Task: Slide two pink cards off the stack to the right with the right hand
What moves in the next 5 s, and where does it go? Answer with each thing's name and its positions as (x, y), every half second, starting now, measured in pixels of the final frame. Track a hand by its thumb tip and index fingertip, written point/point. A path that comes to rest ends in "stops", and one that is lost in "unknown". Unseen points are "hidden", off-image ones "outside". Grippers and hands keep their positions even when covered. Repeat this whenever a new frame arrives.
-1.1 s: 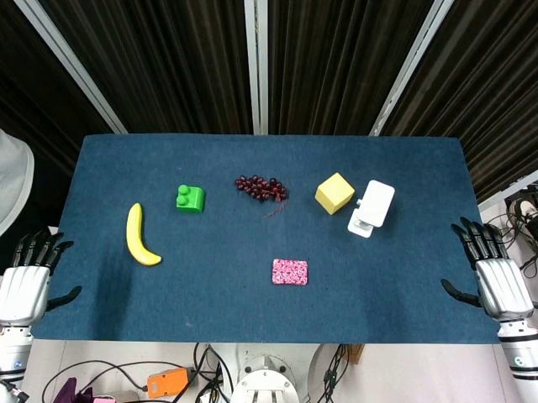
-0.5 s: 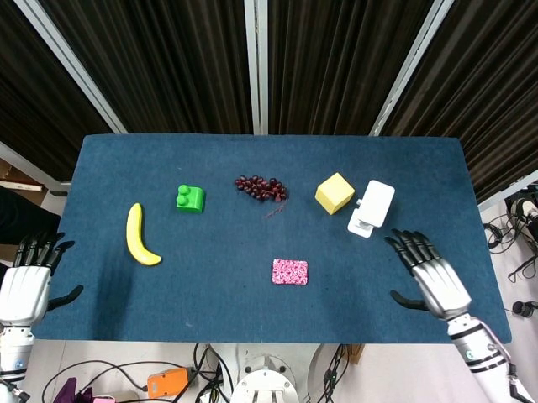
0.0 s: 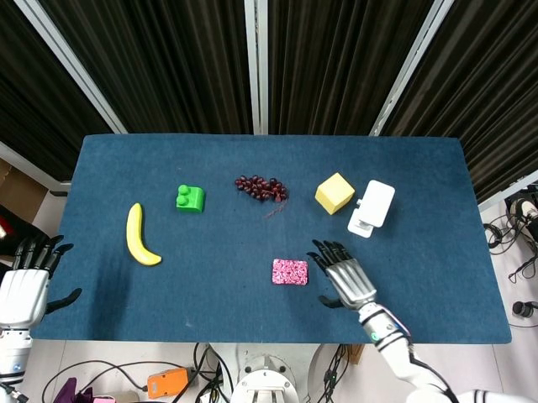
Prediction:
pink patterned card: (290, 272) (290, 272) (290, 272) (290, 272) (291, 271) (303, 271) (338, 287) (355, 306) stops
right robot hand: (319, 297)/(307, 254) (299, 291)/(290, 255) (295, 288)/(287, 255) (294, 287)/(287, 256) (295, 286)/(287, 256) (307, 284)/(298, 255) (344, 301)/(334, 271) (361, 317)/(346, 288) (341, 303)/(325, 265) (299, 293)/(288, 255) (292, 287)/(283, 254)

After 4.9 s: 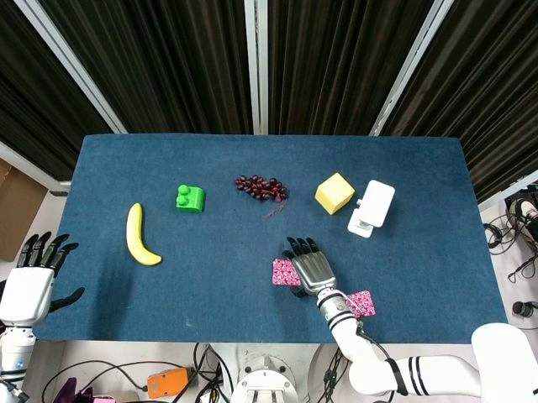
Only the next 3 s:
pink patterned card: (290, 272) (290, 272) (291, 273) (294, 271) (332, 268) (340, 268) (340, 268)
right robot hand: (292, 287)/(283, 254) (292, 286)/(285, 255) (292, 286)/(285, 257) (297, 284)/(289, 254) (335, 282)/(327, 253) (345, 283)/(334, 252) (354, 281)/(342, 242)

